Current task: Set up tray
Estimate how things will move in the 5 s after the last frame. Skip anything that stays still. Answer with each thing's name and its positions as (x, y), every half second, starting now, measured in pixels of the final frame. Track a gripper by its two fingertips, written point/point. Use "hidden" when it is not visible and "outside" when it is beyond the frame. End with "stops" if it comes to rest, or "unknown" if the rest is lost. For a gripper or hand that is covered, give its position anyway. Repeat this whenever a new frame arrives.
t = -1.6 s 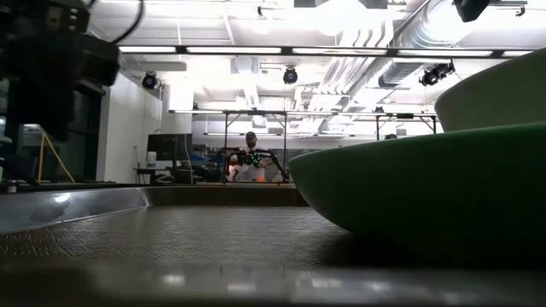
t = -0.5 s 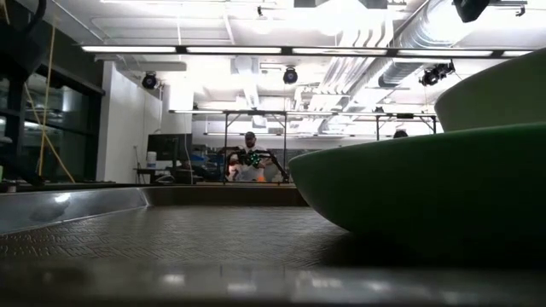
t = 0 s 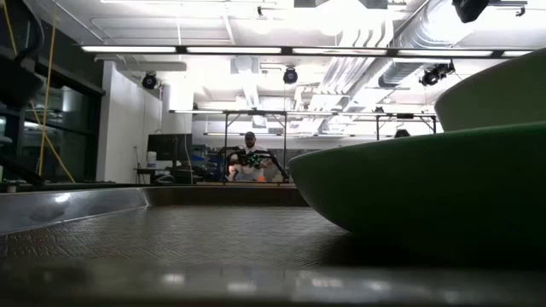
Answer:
red cloth napkin: hidden hidden (47, 188) (123, 187) (169, 187) stops
robot's left gripper: outside outside (35, 217)/(35, 217) (144, 205)/(144, 205) (183, 191)/(184, 191) (193, 172)/(196, 172) (159, 164)/(176, 161) (135, 181)/(159, 175) (133, 194)/(158, 188) (138, 201)/(163, 195) (147, 201)/(173, 194)

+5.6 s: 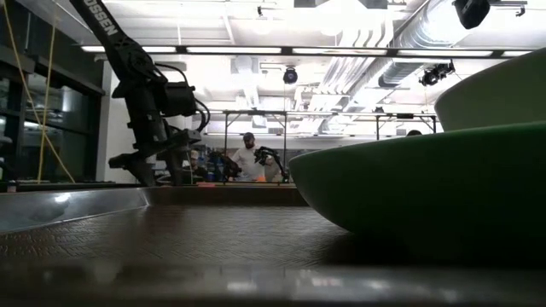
red cloth napkin: (169, 187) (171, 187) (172, 184) (172, 174) (173, 165) (183, 118) (196, 60) (124, 43) (124, 90) (152, 65) (164, 130)
robot's left gripper: (155, 200)/(180, 192) (156, 200)/(166, 197) (158, 200)/(158, 200) (171, 181)/(172, 180) (185, 132)/(185, 132) (185, 68)/(186, 68) (190, 3)/(190, 2) outside outside outside outside

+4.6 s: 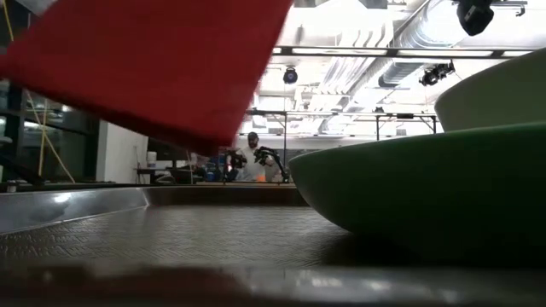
red cloth napkin: (158, 60) (166, 148) (149, 190) (170, 171) (192, 110) (171, 69) (133, 127) (136, 167) (131, 199) (130, 211) (138, 215)
robot's left gripper: outside (169, 12)/(169, 11) (161, 127)/(161, 126) (211, 88)/(212, 88) outside outside outside (195, 88)/(196, 88) (170, 143)/(170, 143) (170, 198)/(171, 198) (207, 188)/(218, 187)

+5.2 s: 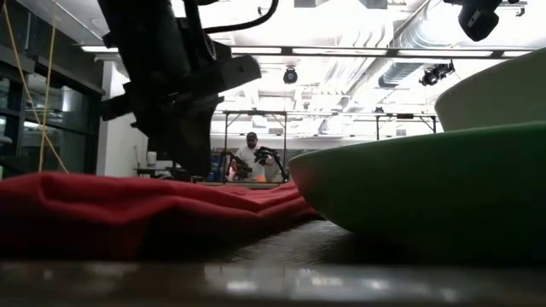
red cloth napkin: (145, 215) (145, 215) (145, 215) (145, 215) (145, 215) (149, 220) (165, 219) (181, 218) (180, 219) (168, 221) (156, 223)
robot's left gripper: (198, 173)/(209, 173) (180, 132)/(181, 131) (93, 101)/(93, 101) (71, 147)/(70, 146) (43, 190)/(42, 190) (51, 237)/(50, 237) (239, 225)/(239, 225) (249, 161)/(249, 161) (255, 161)/(255, 161) (242, 191)/(242, 191) (199, 217)/(199, 217)
robot's right gripper: outside outside outside outside outside (455, 0)/(455, 0) (458, 1)/(458, 1) stops

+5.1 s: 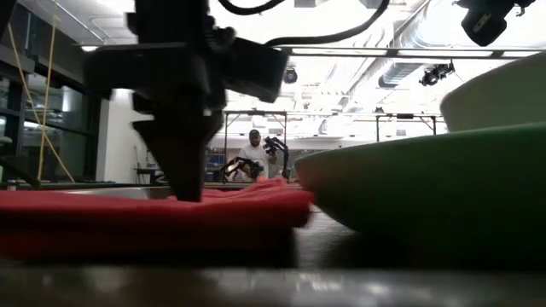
red cloth napkin: (154, 223) (119, 225) stops
brown tray: (277, 241) (263, 247) stops
green plate: (441, 193) (421, 191) stops
pale bowl: (503, 109) (490, 97) stops
robot's left gripper: (186, 218)/(186, 218) (144, 207)/(143, 208) (185, 124)/(184, 125) (174, 113)/(175, 114) (170, 136)/(177, 137) (193, 150)/(202, 149) (196, 170)/(207, 169) (182, 183)/(202, 184) (177, 205)/(196, 210) (171, 210)/(189, 215) (170, 215)/(186, 219)

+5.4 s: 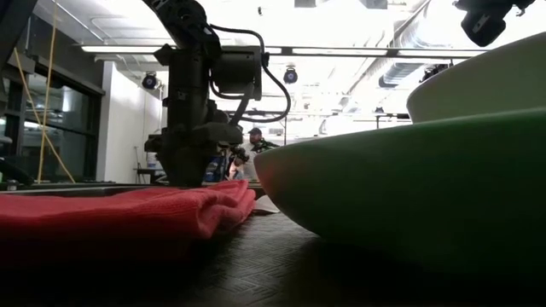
robot's left gripper: (174, 216)/(183, 218) (179, 215)/(180, 215) (161, 211)/(161, 211) (151, 198)/(152, 199) (155, 154)/(156, 155) (115, 187)/(120, 187) (102, 207)/(107, 210) (97, 213)/(99, 216) (100, 215)/(101, 216) (124, 185)/(125, 184) (153, 116)/(155, 113)
robot's right gripper: (458, 2)/(458, 2) (457, 2)/(457, 2) (457, 2)/(457, 2) (457, 2)/(457, 2) (458, 3)/(458, 3) (453, 9)/(453, 9) (452, 9)/(452, 9) (452, 9)/(452, 9) (452, 10)/(451, 10) (452, 9)/(452, 10) (466, 28)/(466, 28)

